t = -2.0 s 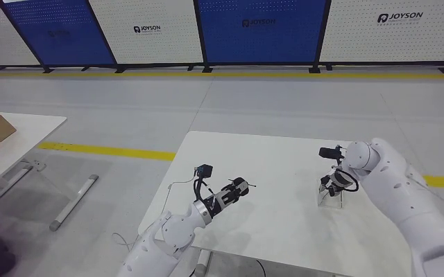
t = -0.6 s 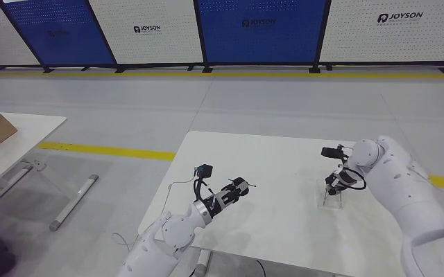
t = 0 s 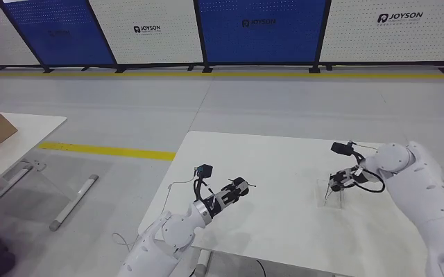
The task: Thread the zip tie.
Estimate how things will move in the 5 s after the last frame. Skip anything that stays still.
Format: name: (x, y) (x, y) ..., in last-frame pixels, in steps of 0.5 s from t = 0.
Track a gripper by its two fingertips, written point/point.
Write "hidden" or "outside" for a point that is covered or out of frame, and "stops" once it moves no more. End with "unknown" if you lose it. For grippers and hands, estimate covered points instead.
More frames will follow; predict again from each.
black zip tie: (330, 188) (331, 187) (333, 181) (327, 180) (322, 176) (316, 173) (310, 170) (305, 170) (296, 175) (291, 176) (288, 176)
black zip tie: (242, 183) (242, 183) (242, 183) (242, 183) (242, 182) (242, 182) (245, 181) (251, 181) (254, 179) stops
robot's left gripper: (249, 181)/(249, 181) (249, 181)/(249, 181) (249, 181)/(249, 181) (249, 181)/(249, 181) (249, 181)/(249, 181) (249, 181)/(249, 181) (258, 180)/(258, 180) (258, 178)/(258, 178) (260, 176)/(261, 176) stops
robot's right gripper: (328, 186)/(329, 186) (332, 187)/(332, 187) (333, 181)/(333, 181) (328, 180)/(328, 180) (320, 182)/(320, 182) (313, 171)/(313, 171) (307, 170)/(307, 170) (305, 170)/(305, 170) (297, 174)/(297, 175) (289, 177)/(289, 177) (288, 176)/(288, 176)

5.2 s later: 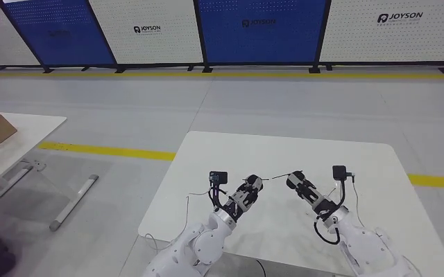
robot's right gripper: (288, 175)/(288, 175) (286, 175)/(286, 175) (285, 174)/(285, 174) (285, 174)/(285, 174) (284, 175)/(284, 175) (282, 174)/(282, 174) (284, 174)/(284, 174) (282, 175)/(282, 175) (279, 176)/(279, 176) stops

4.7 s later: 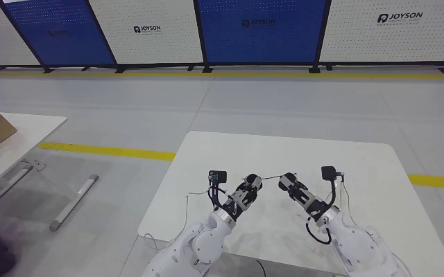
robot's right gripper: (280, 177)/(280, 177) (278, 177)/(281, 178) (277, 175)/(277, 175) (276, 175)/(276, 175) (277, 175)/(277, 175) (277, 175)/(277, 175) (276, 176)/(276, 176) (275, 175)/(276, 175) (273, 175)/(274, 175) (271, 177)/(282, 179) (272, 179)/(284, 181)

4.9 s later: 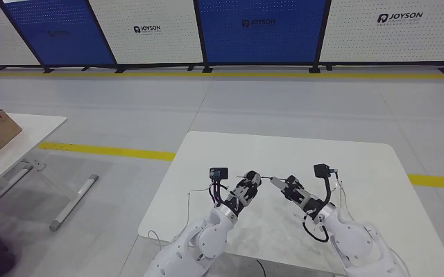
black zip tie: (272, 178) (272, 177) (271, 178) (271, 178) (271, 179) (271, 179) (273, 177) (273, 178) (272, 175) (271, 171) (273, 169)
robot's left gripper: (260, 172)/(260, 172) (261, 172)/(261, 172) (266, 175)/(266, 175) (262, 173)/(262, 173) (265, 177)/(266, 177) (258, 175)/(270, 178) (259, 173)/(262, 174) (261, 174)/(261, 174) (256, 169)/(256, 169) (253, 167)/(253, 167) (251, 165)/(252, 165)
robot's right gripper: (272, 180)/(286, 181) (274, 178)/(274, 178) (272, 179)/(272, 179) (272, 179)/(273, 179) (272, 180)/(272, 180) (274, 180)/(274, 180) (278, 178)/(279, 178) (278, 179)/(278, 179) (273, 178)/(283, 179) (282, 180)/(300, 184) (275, 186)/(299, 184)

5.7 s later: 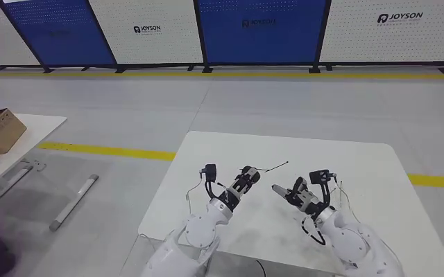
black zip tie: (275, 168) (277, 171) (280, 175) (281, 177) (281, 177) (279, 178) (278, 178) (273, 181) (265, 178) (248, 169) (246, 170)
black zip tie: (255, 169) (256, 172) (258, 175) (260, 177) (260, 177) (260, 177) (261, 177) (260, 176) (257, 172) (241, 164) (240, 164)
robot's left gripper: (256, 166)/(256, 166) (257, 169)/(257, 168) (261, 173)/(261, 172) (263, 174)/(263, 174) (264, 174)/(264, 174) (265, 175)/(265, 174) (266, 176)/(266, 175) (264, 173)/(264, 173) (260, 171)/(260, 171) (239, 158)/(239, 158) (242, 162)/(242, 162)
robot's right gripper: (272, 187)/(295, 182) (267, 183)/(282, 179) (267, 182)/(277, 179) (266, 182)/(274, 179) (266, 181)/(272, 179) (270, 180)/(270, 180) (268, 183)/(268, 182) (269, 185)/(269, 185) (269, 184)/(270, 184) (314, 165)/(320, 170) (387, 162)/(361, 171)

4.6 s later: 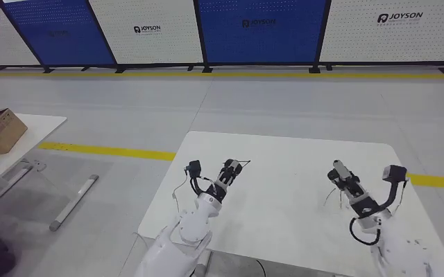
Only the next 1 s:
robot's right gripper: (335, 162)/(332, 169) (388, 162)/(361, 171) (402, 160)/(369, 170)

